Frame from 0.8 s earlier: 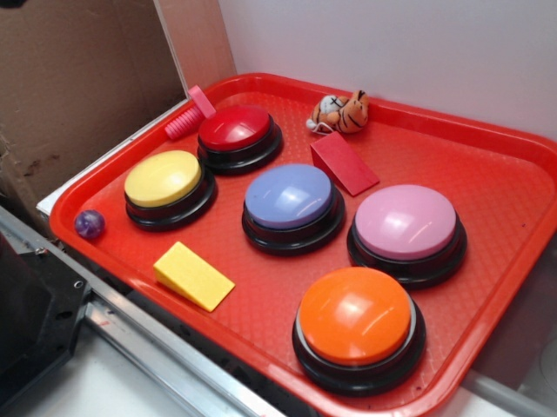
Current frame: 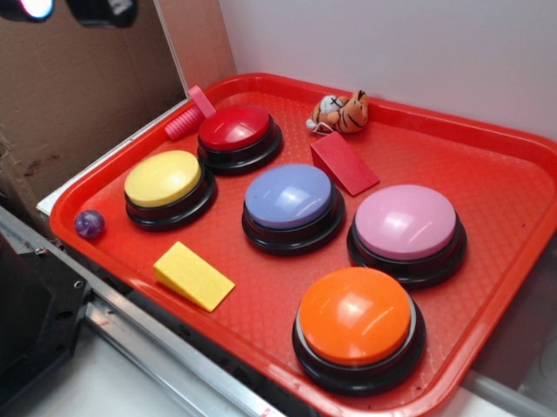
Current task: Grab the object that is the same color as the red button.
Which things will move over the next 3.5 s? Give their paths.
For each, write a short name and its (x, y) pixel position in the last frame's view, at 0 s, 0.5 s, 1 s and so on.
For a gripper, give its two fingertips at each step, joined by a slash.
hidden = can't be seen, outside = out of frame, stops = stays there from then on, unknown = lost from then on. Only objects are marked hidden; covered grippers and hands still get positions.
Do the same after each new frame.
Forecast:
red wedge block: (343, 164) (343, 164) (343, 164) (343, 164) (343, 164) (346, 163) (337, 156) (319, 89)
blue button: (293, 209) (293, 209) (293, 209) (293, 209) (293, 209) (293, 210) (279, 219) (279, 219)
robot's right gripper: (51, 24)/(115, 27) (172, 79)/(248, 61) (246, 117)/(318, 95) (295, 144)/(362, 122) (311, 162)/(376, 145) (331, 171)/(381, 159) (323, 158)/(375, 154) (309, 84)/(363, 87)

